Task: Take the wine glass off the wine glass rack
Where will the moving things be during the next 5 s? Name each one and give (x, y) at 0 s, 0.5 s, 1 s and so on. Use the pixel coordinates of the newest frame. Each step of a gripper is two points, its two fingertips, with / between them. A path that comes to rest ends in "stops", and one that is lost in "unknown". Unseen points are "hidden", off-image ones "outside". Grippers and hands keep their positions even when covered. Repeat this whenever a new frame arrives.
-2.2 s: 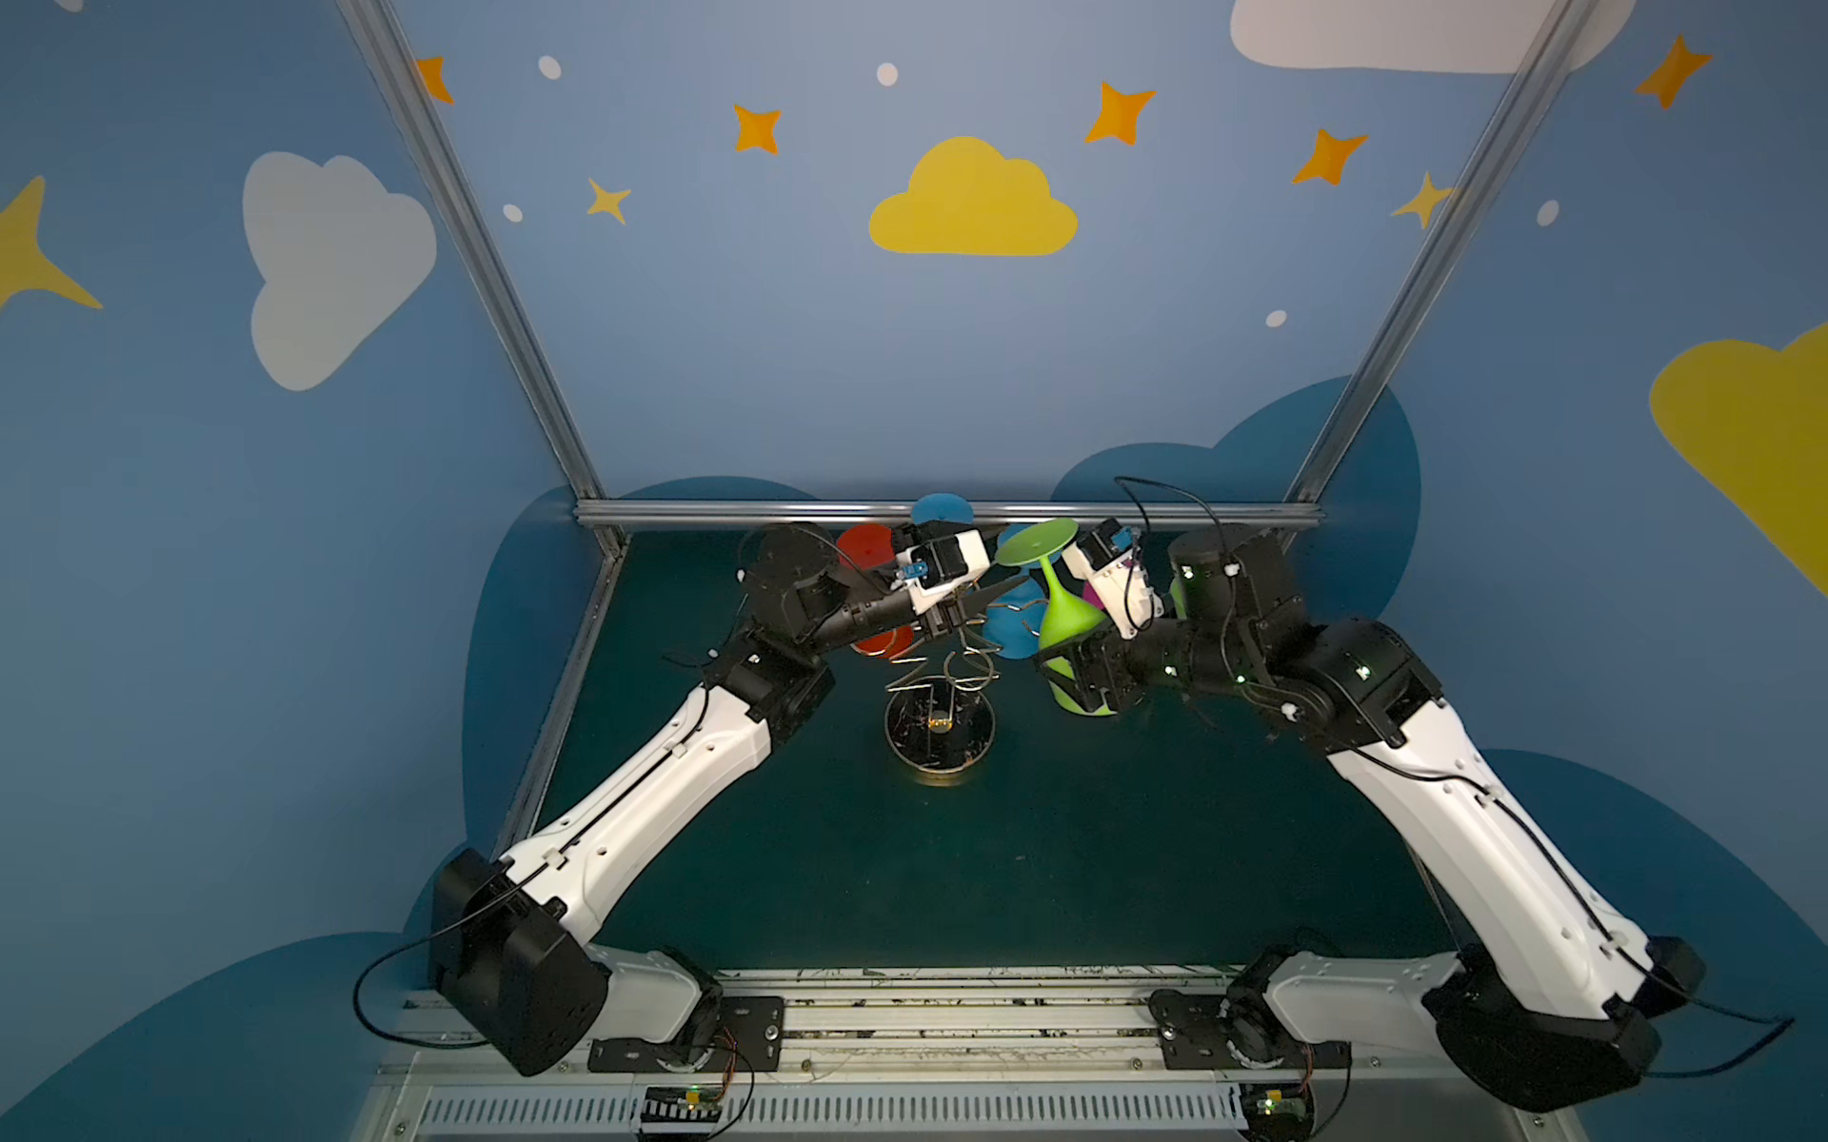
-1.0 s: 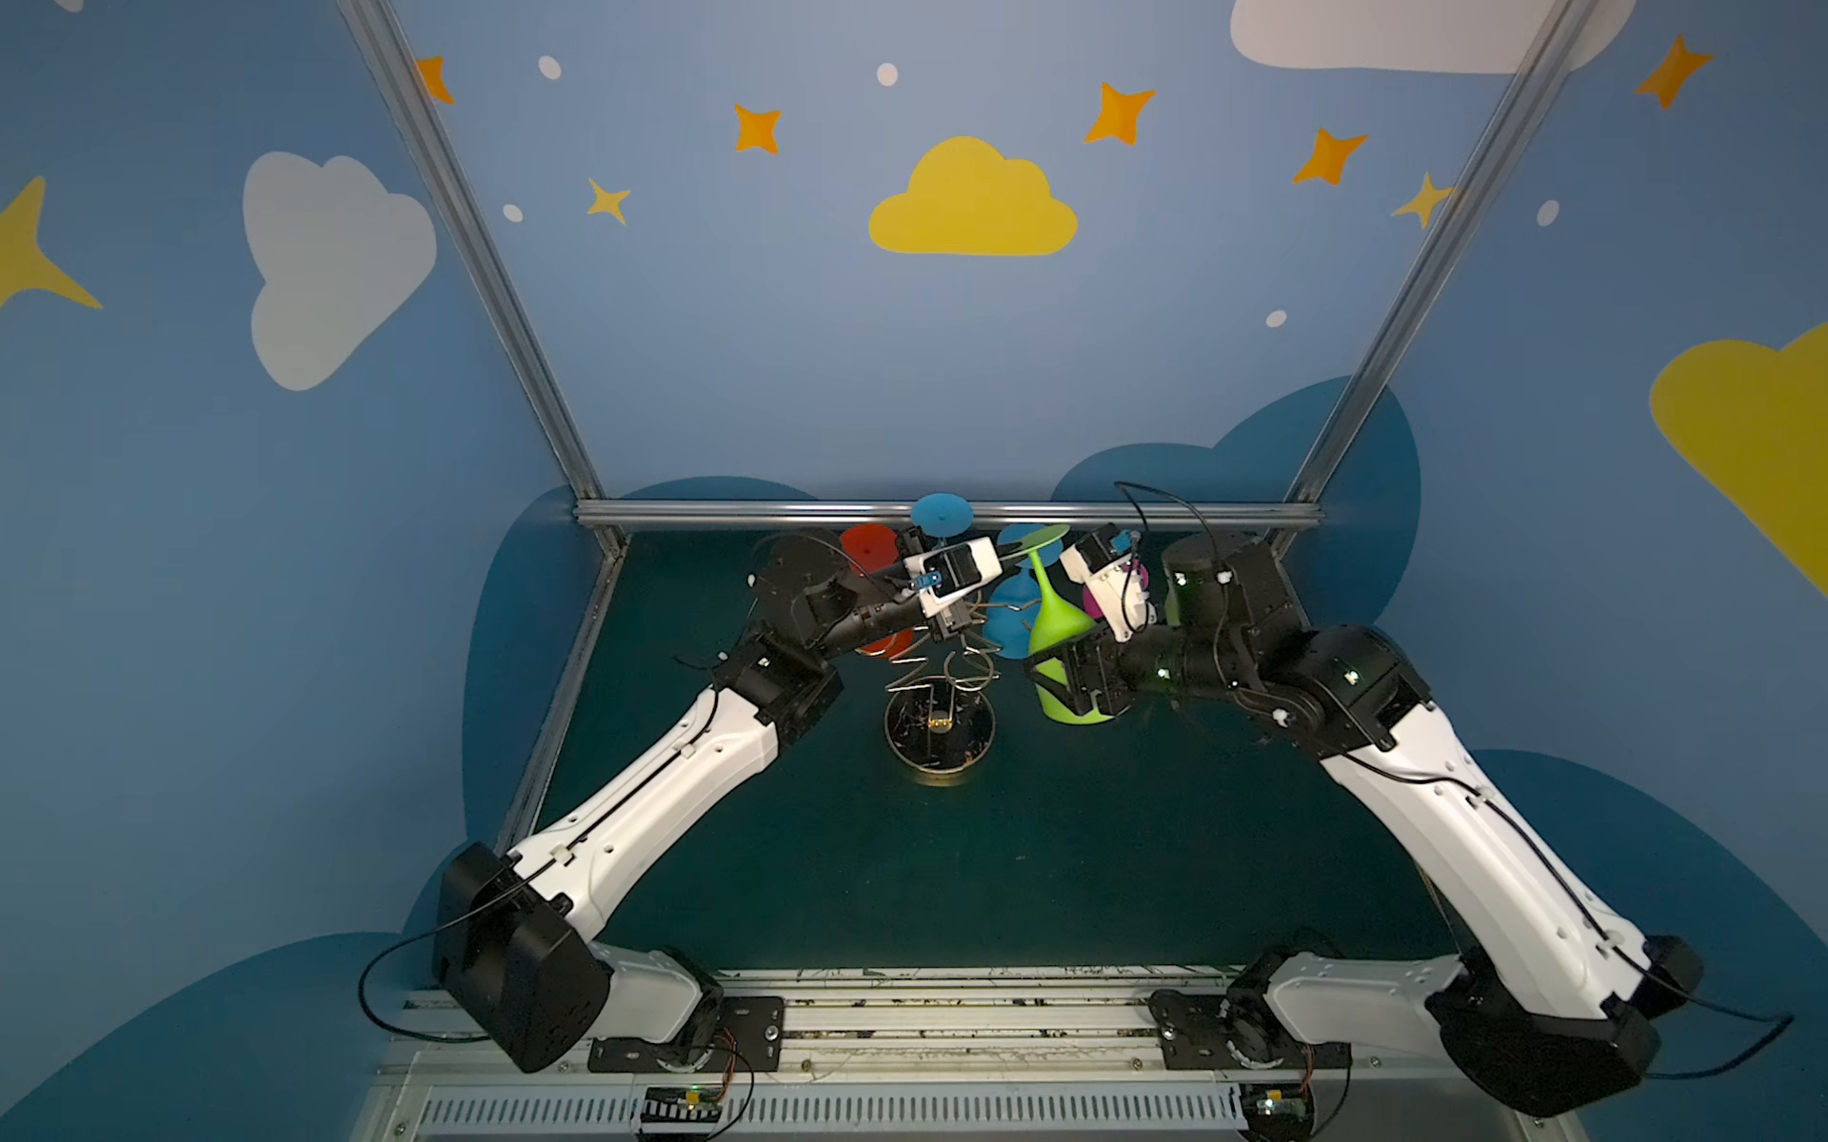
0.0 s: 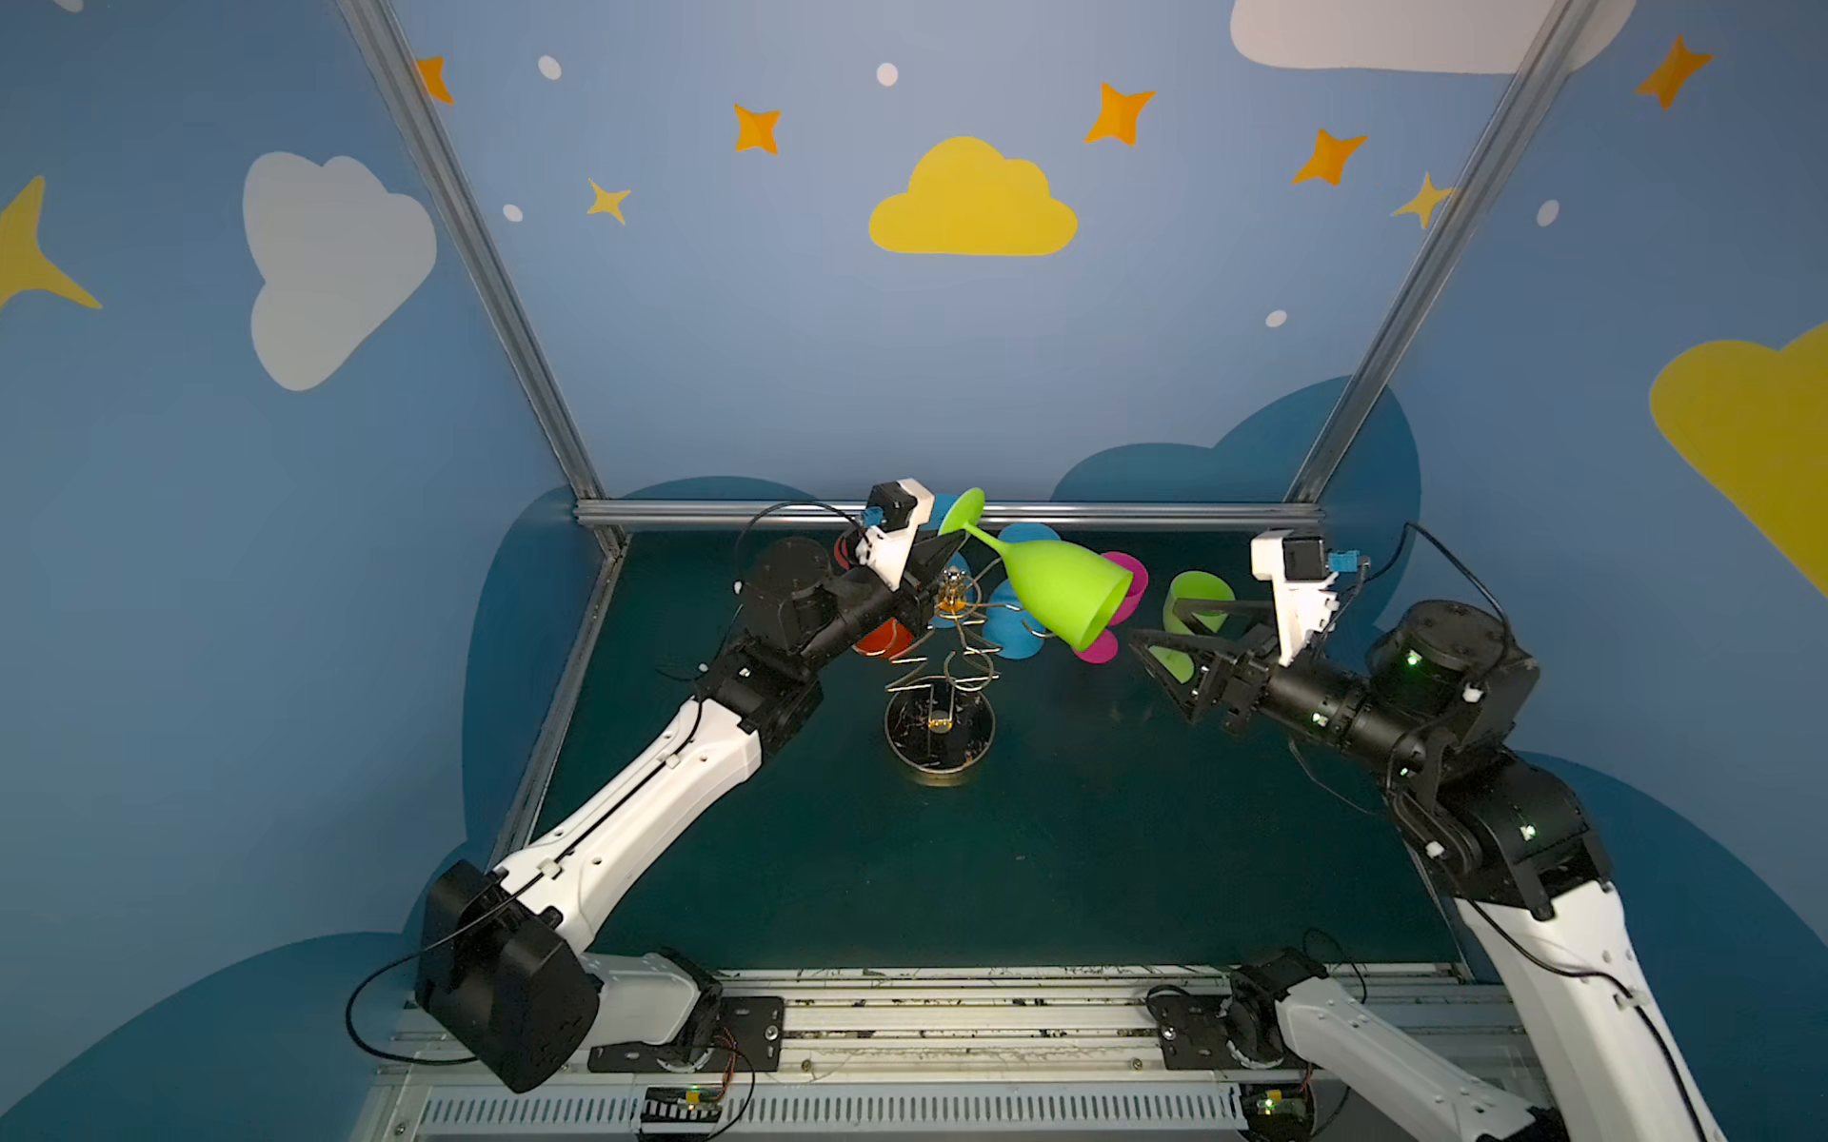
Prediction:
green wine glass: (1045, 574) (1054, 580) (1088, 582) (1138, 582) (1175, 620) (1193, 712) (1231, 710) (1264, 672) (1269, 645) stops
left gripper: (954, 525)/(963, 534) (960, 528)/(968, 537) (942, 529)/(959, 540) (912, 527)/(942, 542) (858, 539)/(891, 547) (769, 573)/(791, 560) (740, 593)/(755, 581) (728, 597)/(740, 585) (719, 595)/(730, 584) stops
right gripper: (1128, 637)/(1174, 605) (1123, 620)/(1151, 594) (1150, 607)/(1168, 591) (1199, 606)/(1211, 594) (1230, 636)/(1237, 627) (1233, 713)/(1237, 702) (1259, 703)/(1262, 691) (1285, 662)/(1288, 652) (1289, 627)/(1293, 618) (1288, 614)/(1296, 600) (1293, 609)/(1304, 588)

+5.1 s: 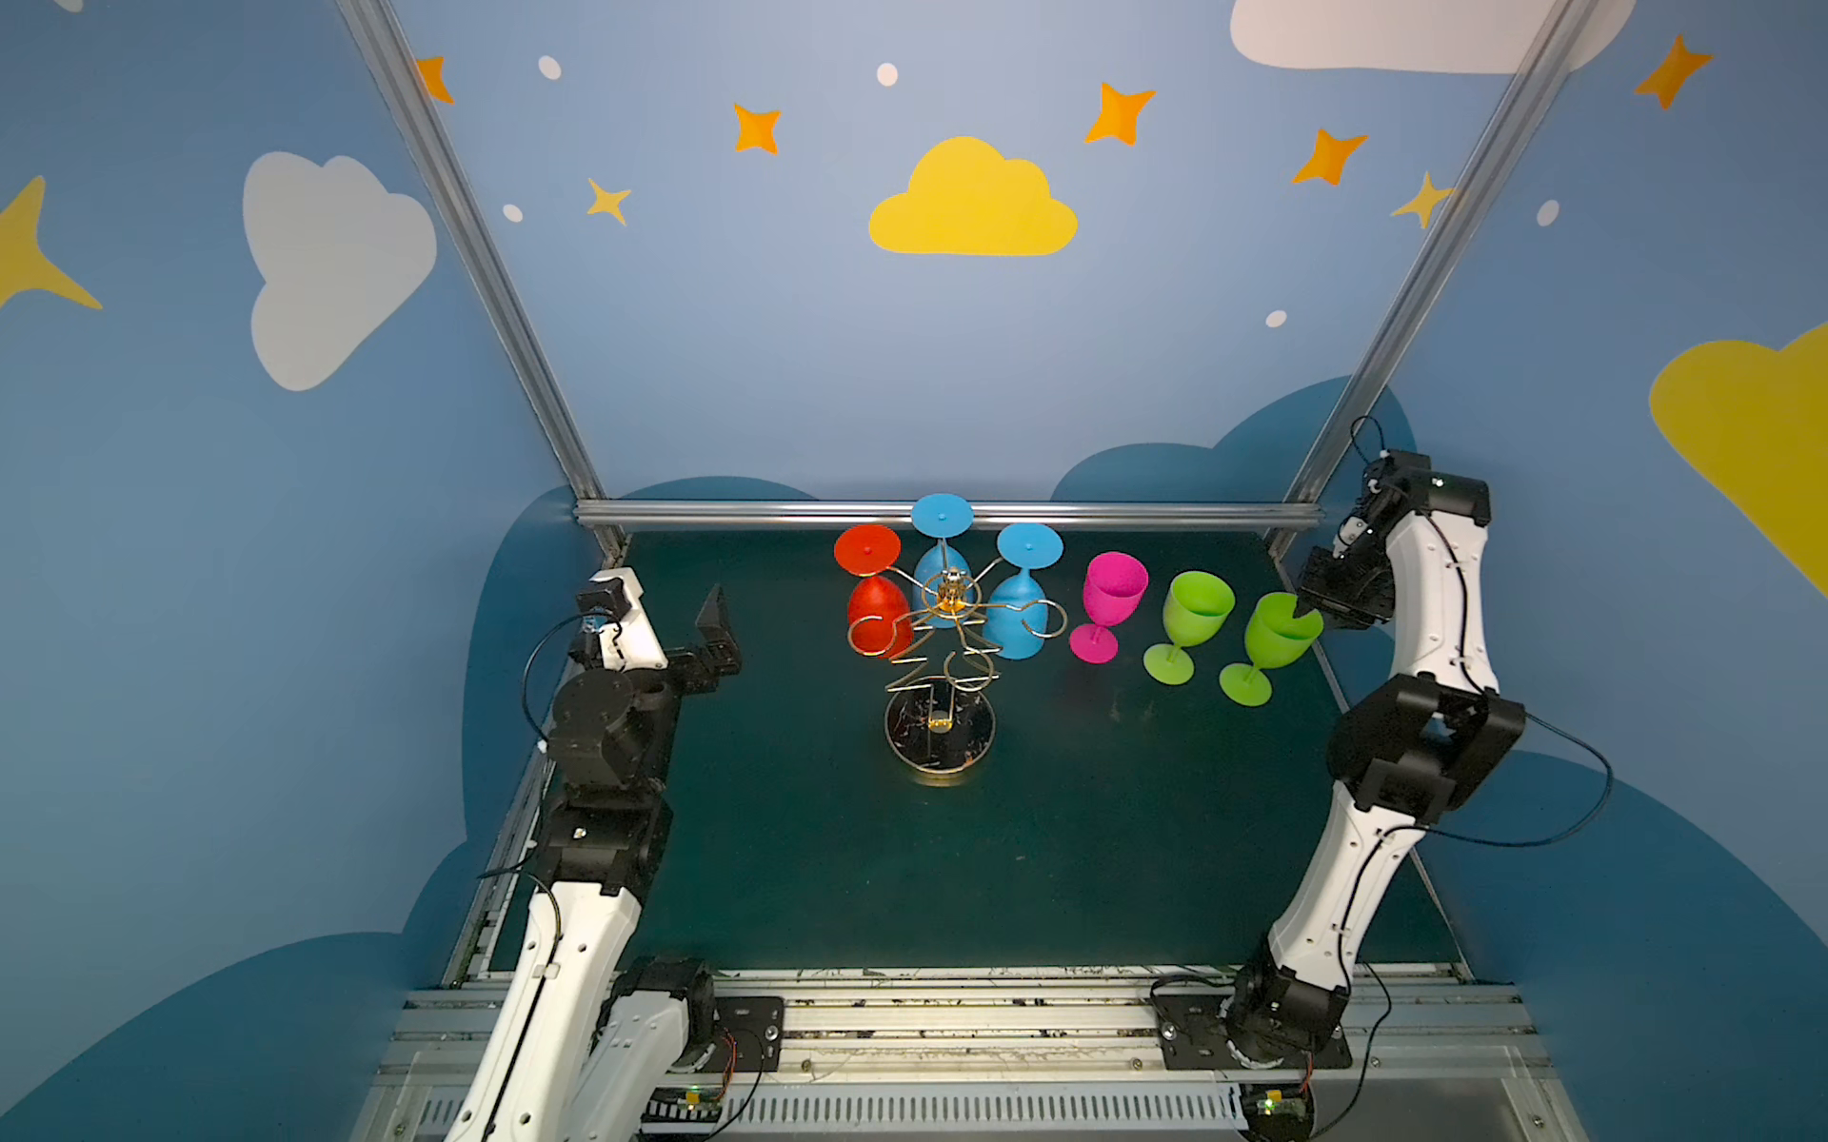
left gripper: (705, 594)/(717, 582) (707, 591)/(721, 580) (717, 577)/(740, 565) (771, 540)/(788, 542) (814, 531)/(828, 545) (843, 528)/(854, 545) stops
right gripper: (1294, 608)/(1305, 585) (1274, 610)/(1297, 589) (1202, 674)/(1228, 648) (1162, 679)/(1200, 665) (1165, 688)/(1197, 679) stops

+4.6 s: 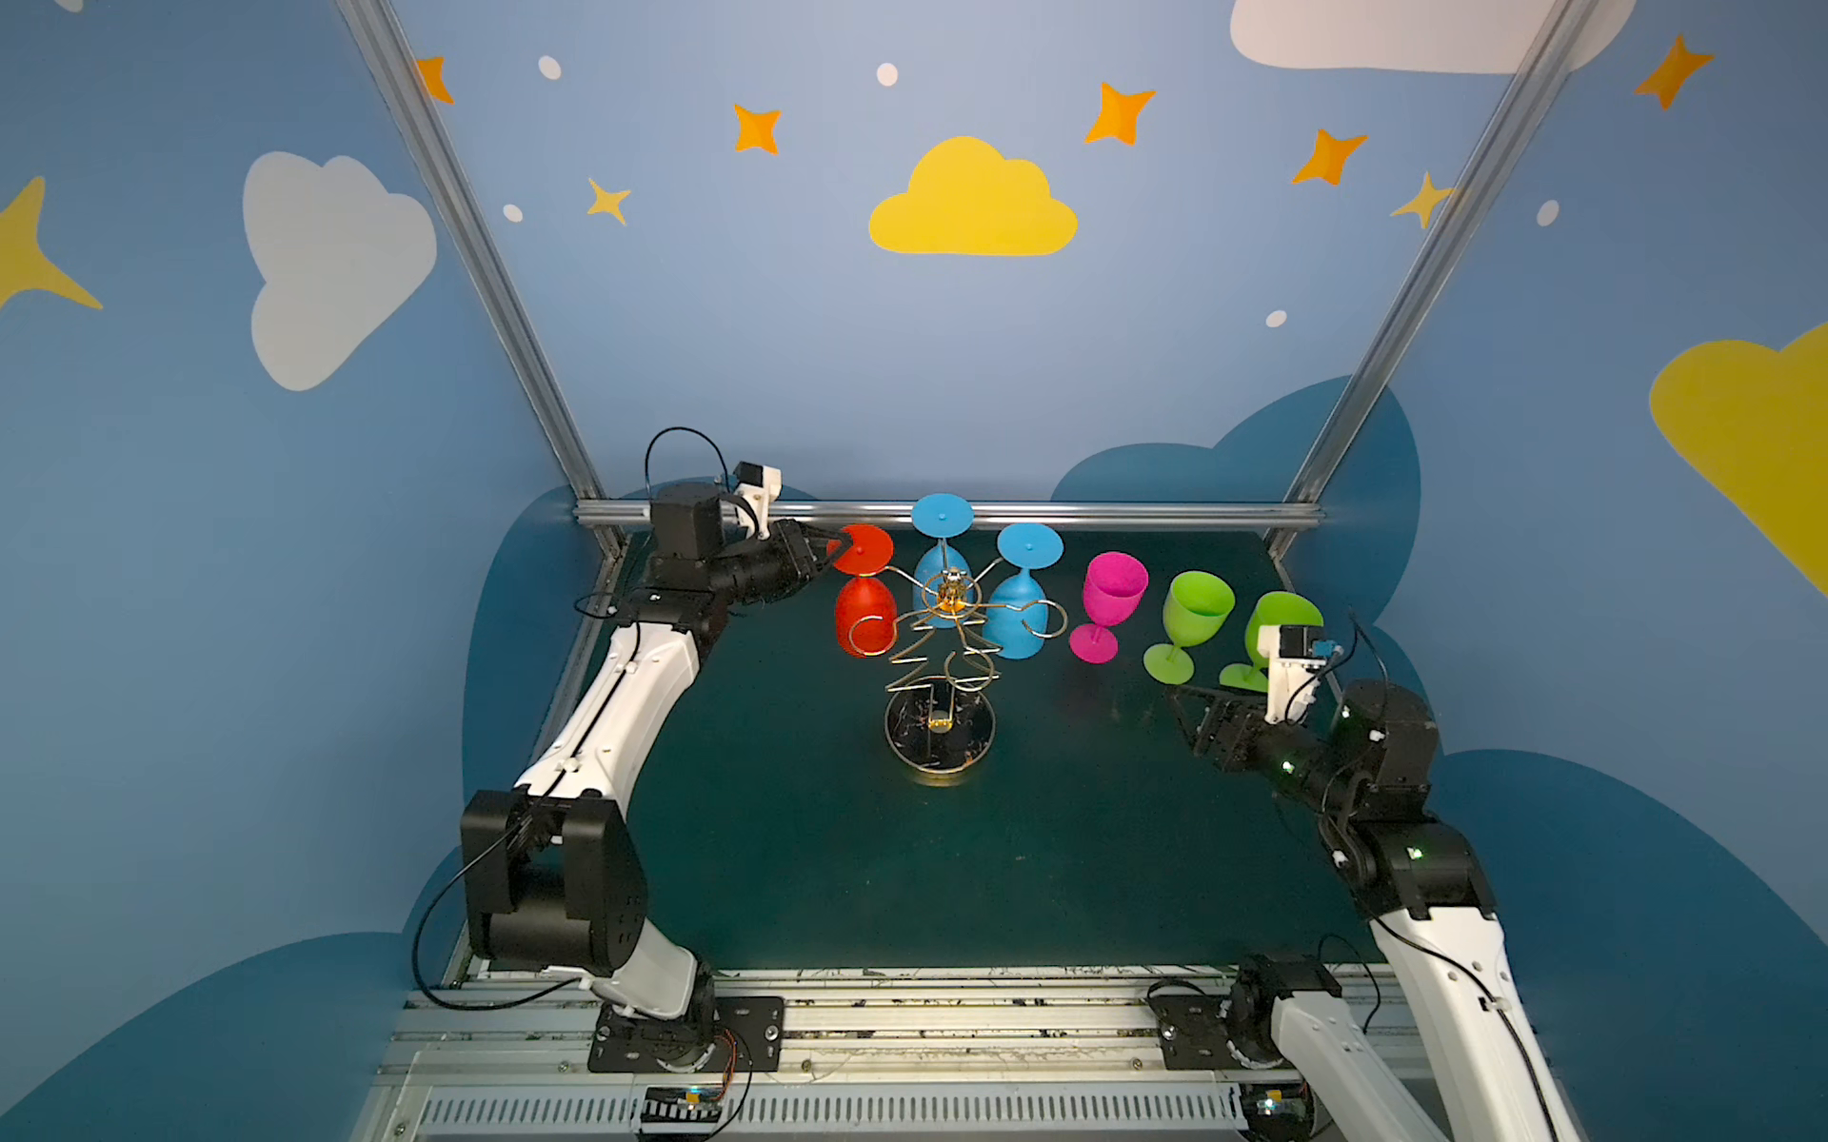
red wine glass: (863, 591) (851, 580) (853, 570) (862, 577) (873, 578) (880, 577) (883, 578) (887, 574) (890, 565) (849, 539) (799, 484)
left gripper: (848, 537)/(854, 542) (844, 530)/(850, 536) (845, 522)/(850, 528) (852, 528)/(857, 534) (862, 529)/(868, 535) (870, 528)/(875, 534) (874, 530)/(880, 535) (879, 528)/(884, 533) (878, 519)/(883, 525) (831, 494)/(836, 499) (764, 441)/(769, 447)

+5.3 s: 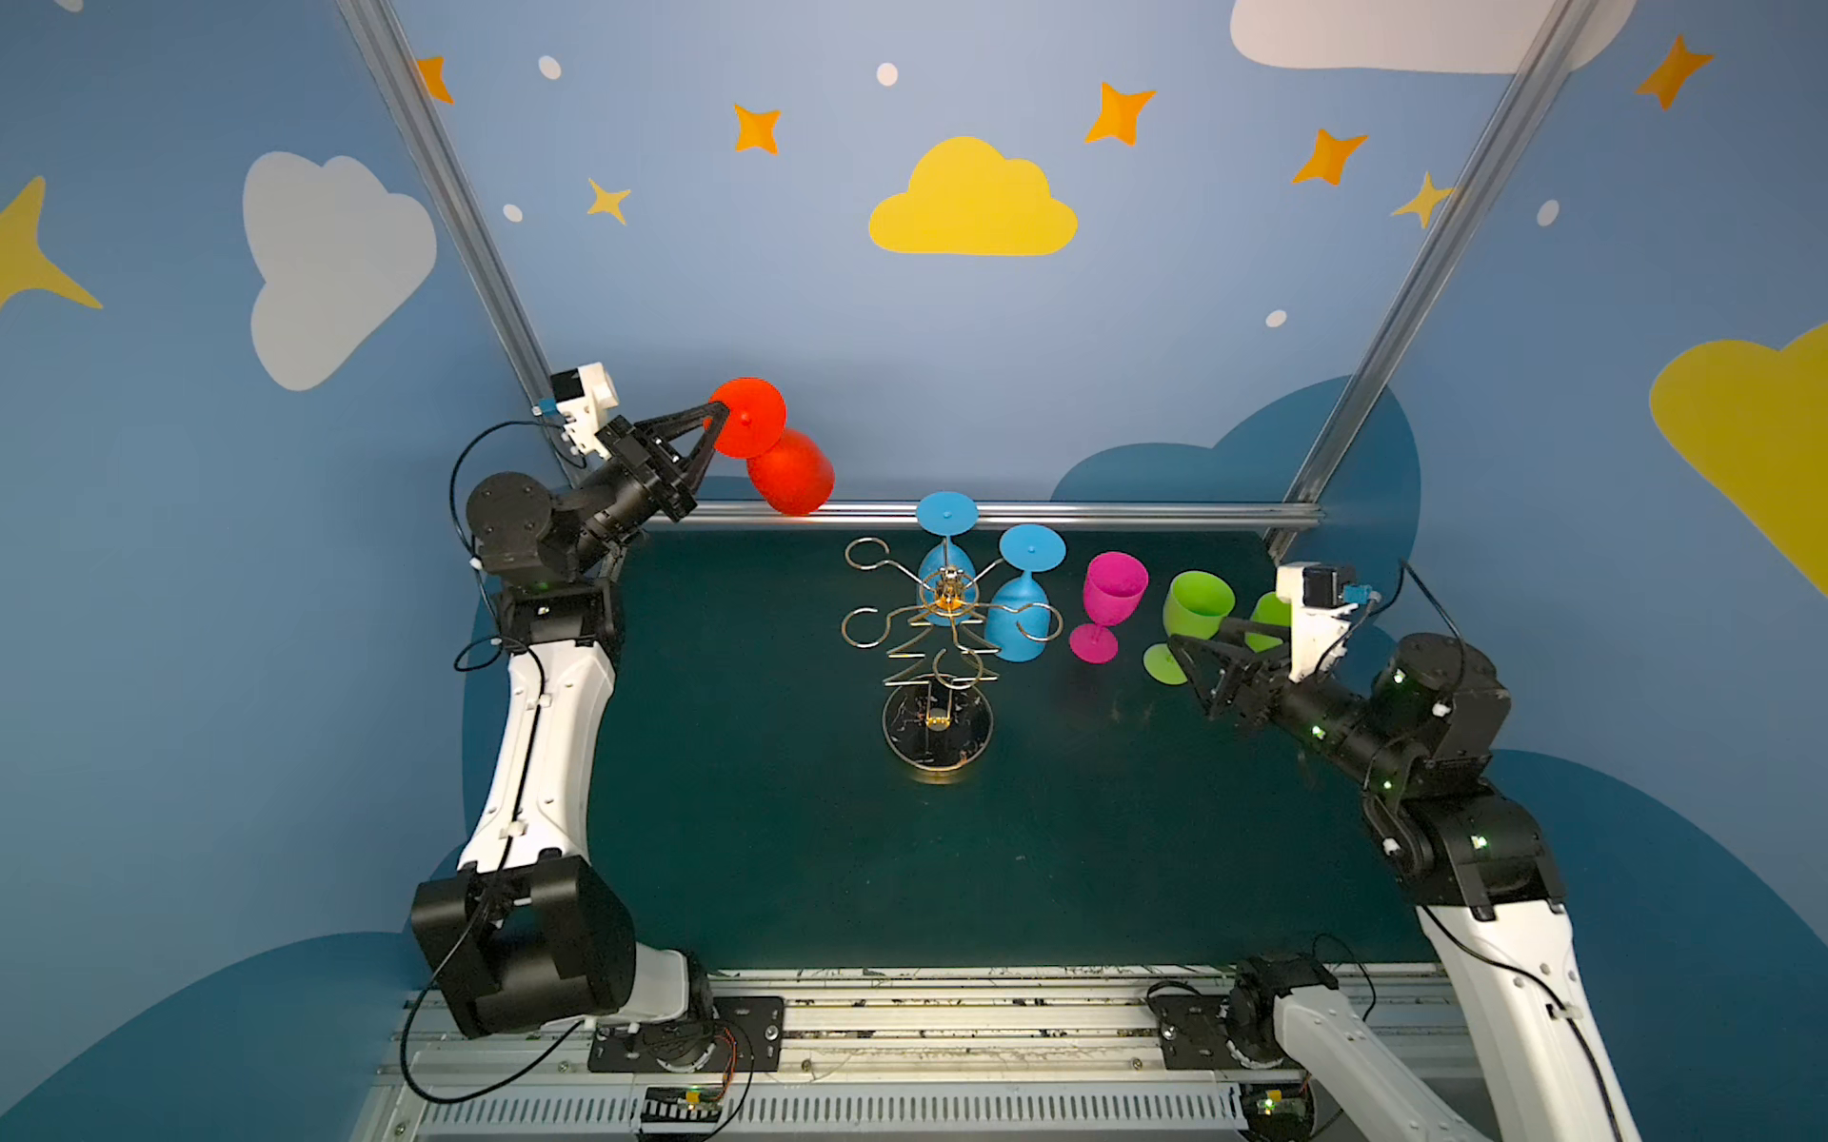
red wine glass: (771, 445) (805, 454) (888, 497) (920, 512) (934, 516) (936, 516) (986, 545) (1054, 582) (1027, 600) (1010, 617) (1009, 624)
left gripper: (723, 405)/(728, 411) (747, 409)/(752, 416) (840, 440)/(845, 448) (873, 453)/(879, 459) (891, 460)/(896, 465) (894, 456)/(898, 467) (899, 479)/(916, 506) (905, 514)/(943, 557) (935, 521)/(965, 571) (948, 532)/(969, 566) (948, 543)/(957, 554)
right gripper: (1168, 642)/(1220, 620) (1058, 627)/(1108, 579) (983, 600)/(1025, 531) (939, 588)/(985, 512) (917, 579)/(967, 508) (916, 576)/(967, 513) (962, 600)/(1015, 548) (1023, 631)/(1080, 594) (1001, 647)/(1055, 617) (983, 663)/(1039, 635) (978, 665)/(1037, 639)

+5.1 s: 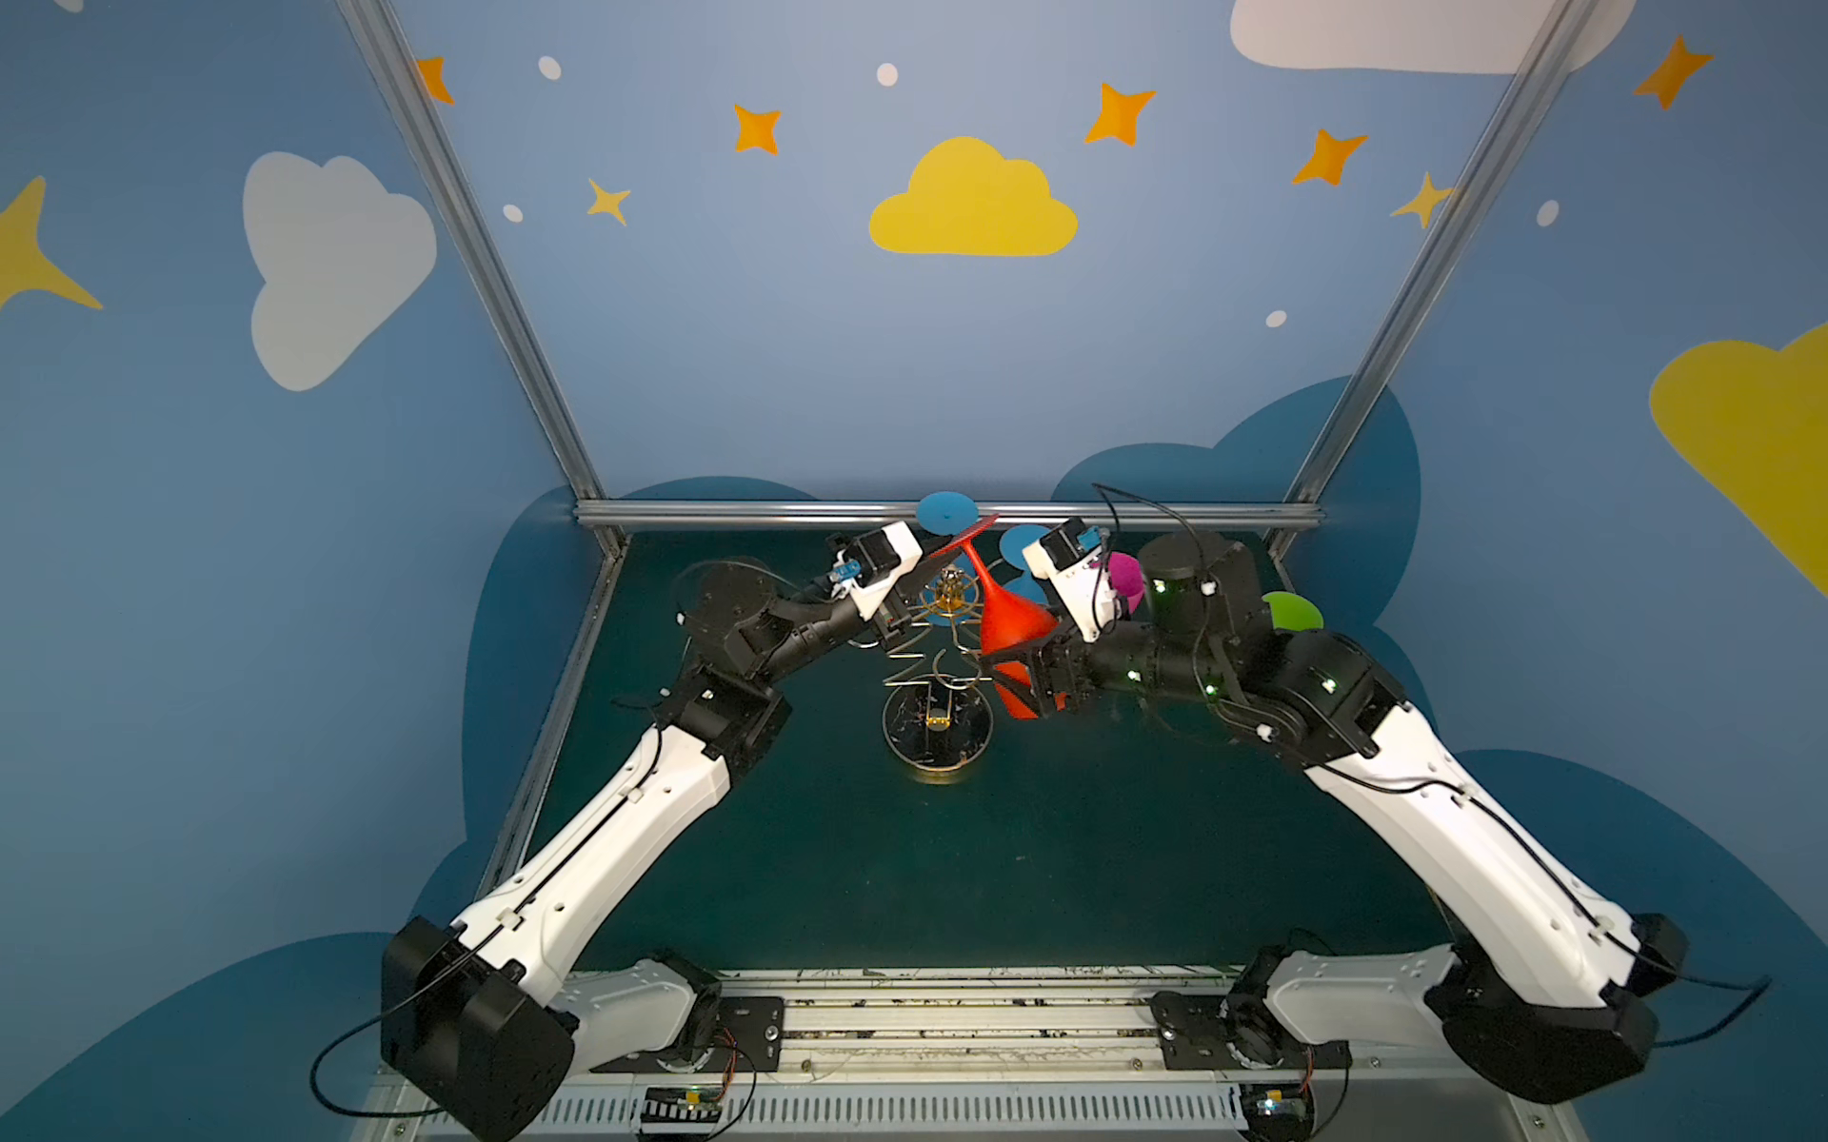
red wine glass: (1008, 625) (1011, 592) (1014, 566) (1013, 571) (1110, 593) (1234, 620) (1180, 699) (1142, 684) (1114, 671) stops
left gripper: (948, 545)/(954, 551) (934, 537)/(941, 545) (923, 532)/(931, 541) (923, 540)/(931, 547) (840, 534)/(880, 543) (737, 522)/(817, 537) (740, 600)/(771, 580) stops
right gripper: (977, 665)/(1037, 640) (1050, 654)/(1102, 622) (1099, 633)/(1141, 600) (1061, 581)/(1081, 565) (1165, 609)/(1178, 594) (1297, 645)/(1311, 631) (1217, 699)/(1222, 688) (1164, 667)/(1169, 656) (1128, 640)/(1134, 631) (1130, 636)/(1137, 615) (1128, 600)/(1141, 582)

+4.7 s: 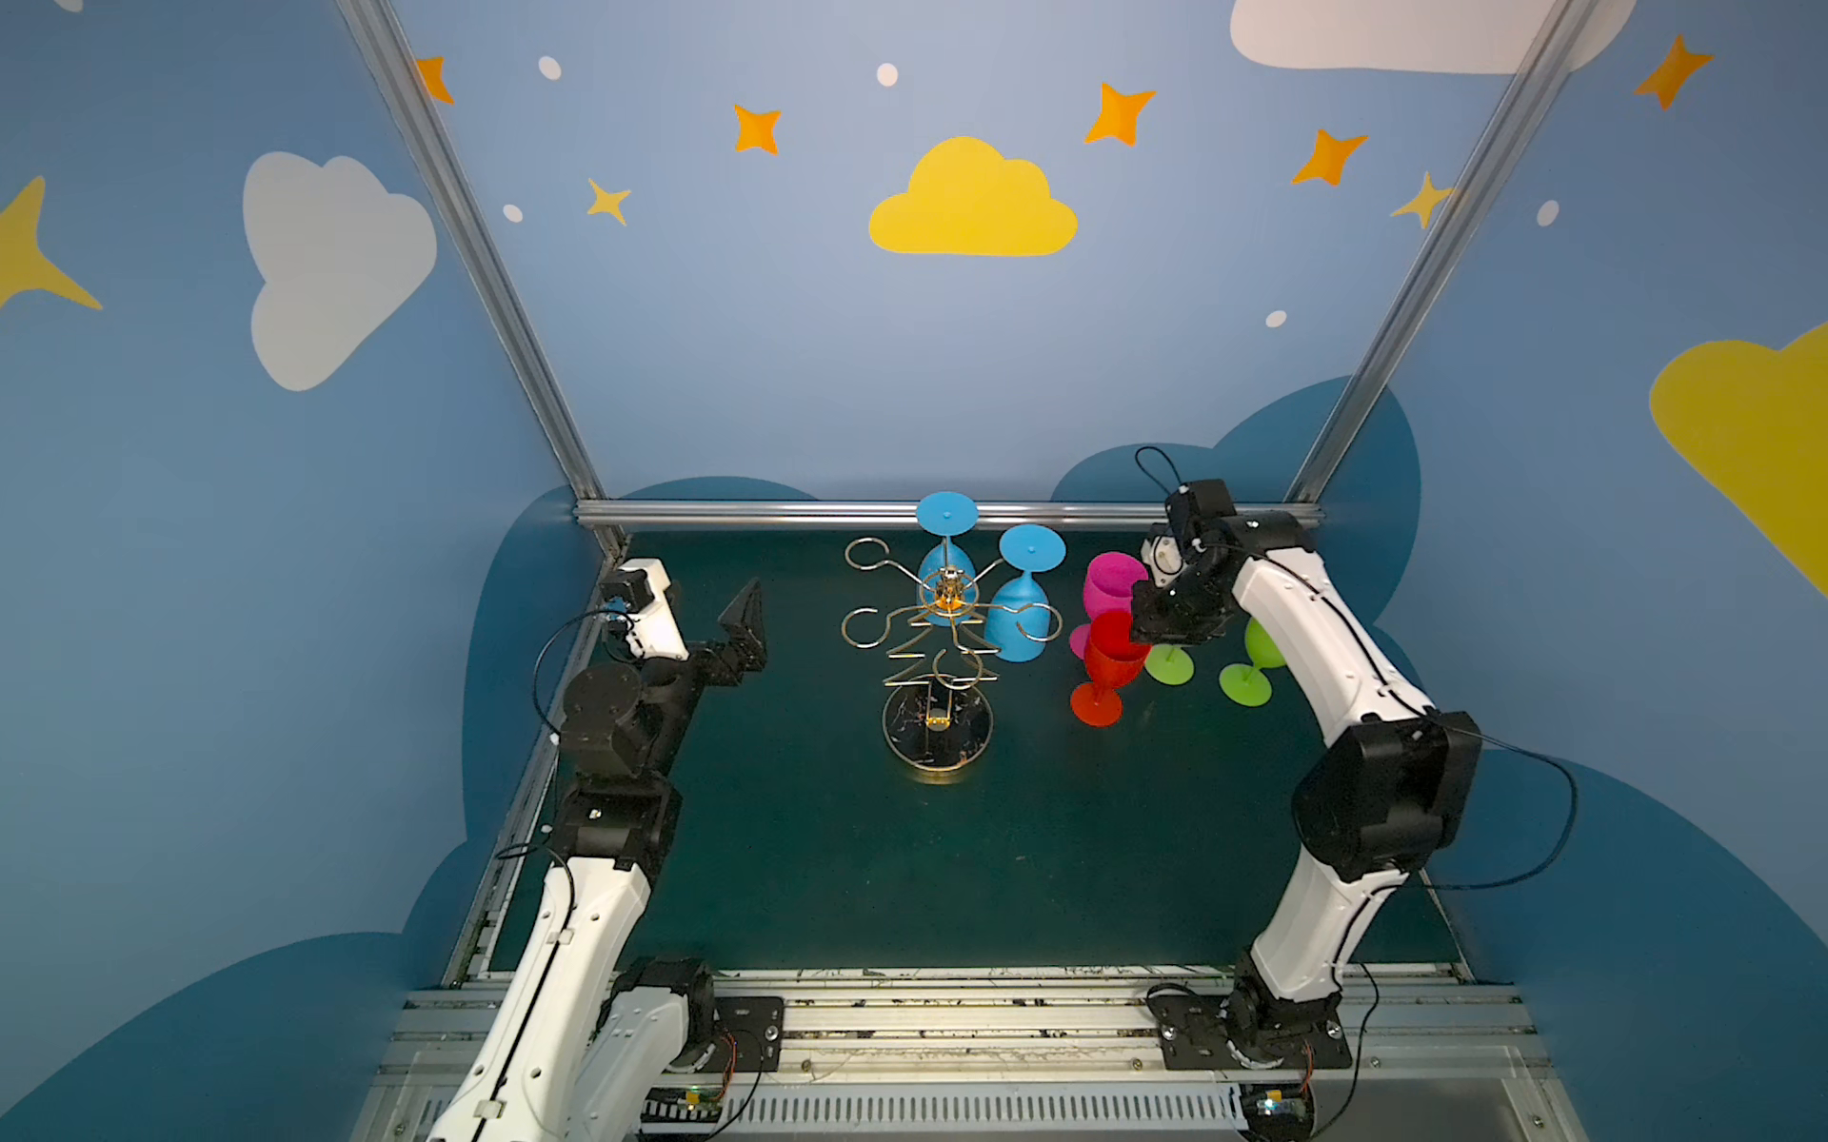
blue wine glass: (1023, 597) (1023, 597) (1023, 597) (1023, 588) (1023, 576) (1023, 565) (1038, 569) (1057, 578) (1076, 586) (1119, 542) (1094, 541)
left gripper: (737, 600)/(760, 580) (734, 597)/(757, 577) (734, 597)/(755, 577) (734, 597)/(754, 577) (734, 597)/(754, 577) (734, 597)/(754, 577) (733, 597)/(753, 577) (732, 597)/(752, 577) (731, 597)/(751, 577) (770, 540)/(806, 545) (872, 537)/(900, 553)
right gripper: (1131, 631)/(1140, 602) (1125, 580)/(1142, 568) (1066, 556)/(1076, 542) (1051, 546)/(1058, 534) (1047, 539)/(1052, 530) (1043, 532)/(1047, 526) (1057, 539)/(1061, 533) (1075, 550)/(1080, 542) (1093, 560)/(1099, 552) (1136, 533)/(1141, 524) (1114, 542)/(1118, 533)

